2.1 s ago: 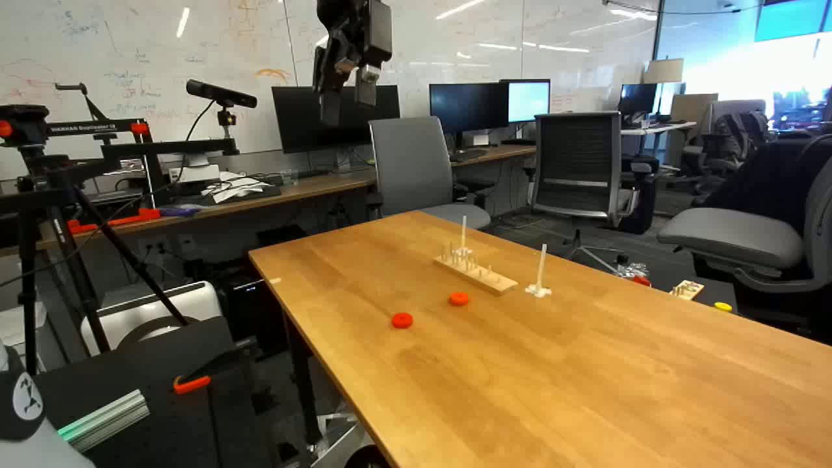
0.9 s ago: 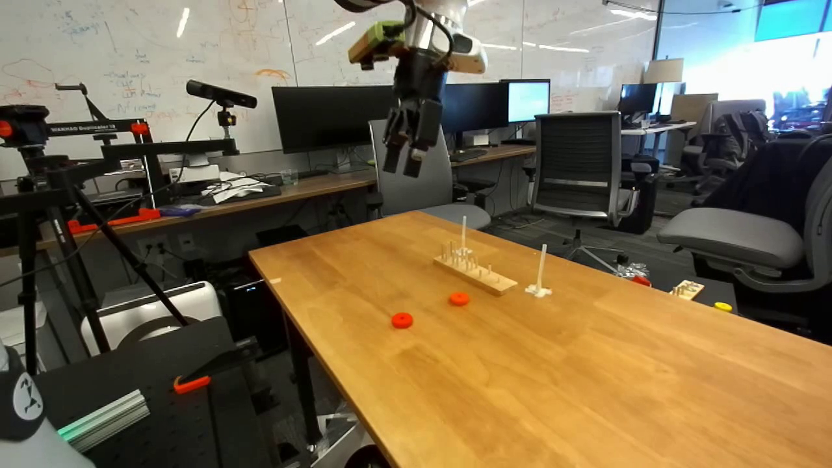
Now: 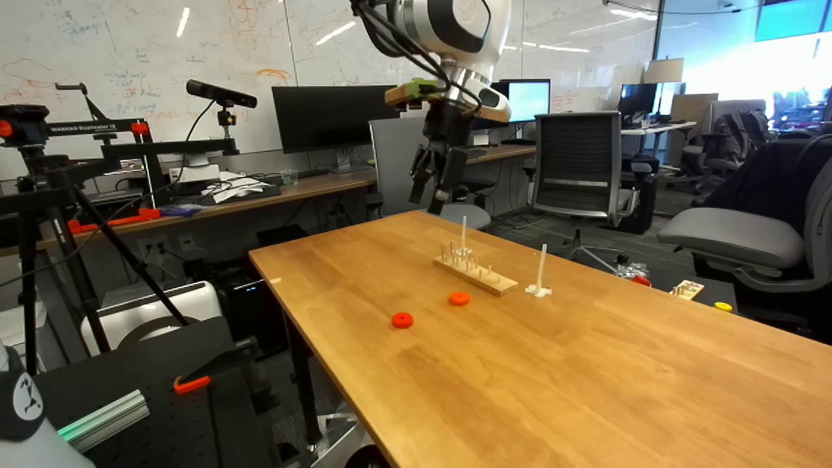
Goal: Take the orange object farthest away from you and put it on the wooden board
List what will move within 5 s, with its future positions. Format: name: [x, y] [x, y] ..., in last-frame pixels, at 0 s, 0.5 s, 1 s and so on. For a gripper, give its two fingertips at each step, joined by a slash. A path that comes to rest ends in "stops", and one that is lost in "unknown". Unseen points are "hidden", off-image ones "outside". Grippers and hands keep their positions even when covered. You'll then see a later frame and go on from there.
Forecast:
gripper: [434, 213]/[414, 204] [456, 260]/[439, 243] [466, 283]/[453, 262] [469, 294]/[456, 272] [464, 304]/[453, 281] [465, 304]/[455, 280] [483, 328]/[465, 310] [483, 329]/[464, 314] [489, 331]/[468, 316] [521, 316]/[484, 315] [534, 287]/[487, 304]

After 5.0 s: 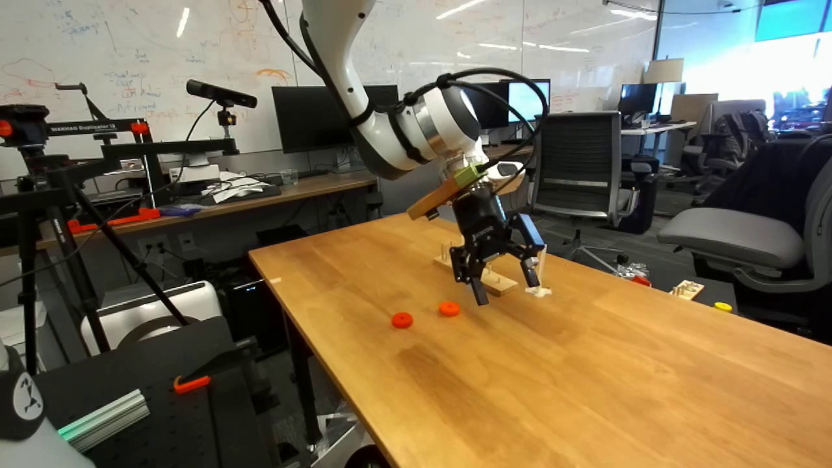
orange ring: [450, 308] [450, 308] [450, 308] [450, 308] [450, 308] [450, 308] [449, 307] [449, 305] [449, 302] [450, 296] [451, 289]
gripper: [534, 287]/[487, 304] [495, 280]/[452, 292] [488, 280]/[441, 294] [489, 274]/[444, 290] [487, 278]/[442, 294] [473, 289]/[432, 304] [465, 308]/[426, 321] [458, 310]/[438, 318] [457, 300]/[441, 307] [460, 296]/[442, 302] [459, 290]/[440, 294]

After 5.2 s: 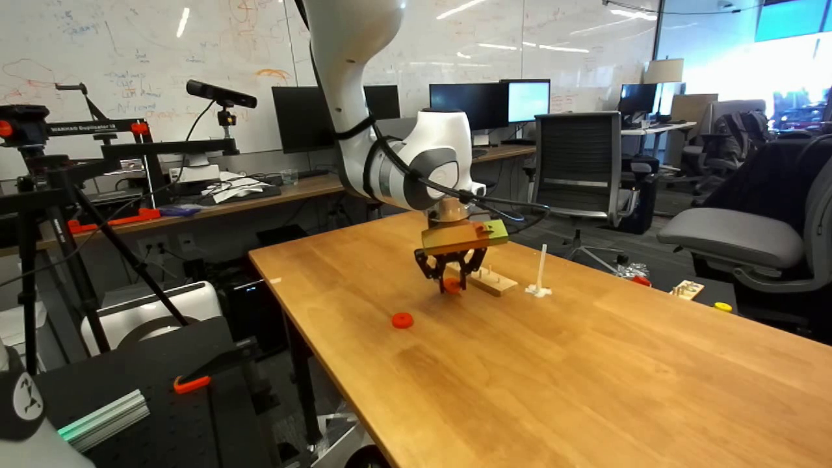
orange ring: [451, 286] [462, 280] [472, 272] [470, 257] [474, 263] [478, 266] [482, 266] [483, 268] stops
gripper: [461, 286]/[442, 290] [477, 286]/[458, 287] [480, 275]/[461, 275] [479, 259]/[461, 259] [485, 264]/[466, 263] [487, 270]/[468, 268] [492, 271]/[473, 269] [493, 273]/[475, 272] [491, 274]/[471, 272] [494, 271]/[455, 268] [490, 259]/[449, 257]

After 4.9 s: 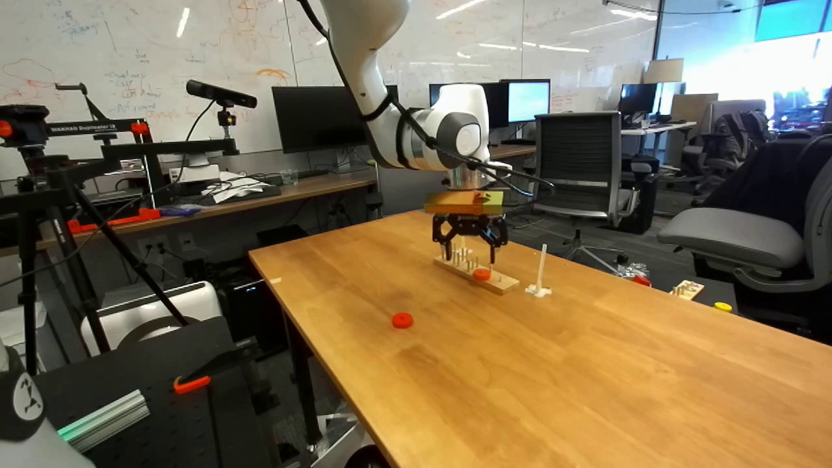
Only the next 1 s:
gripper: [491, 261]/[451, 259] [481, 241]/[439, 242] [473, 228]/[430, 232]

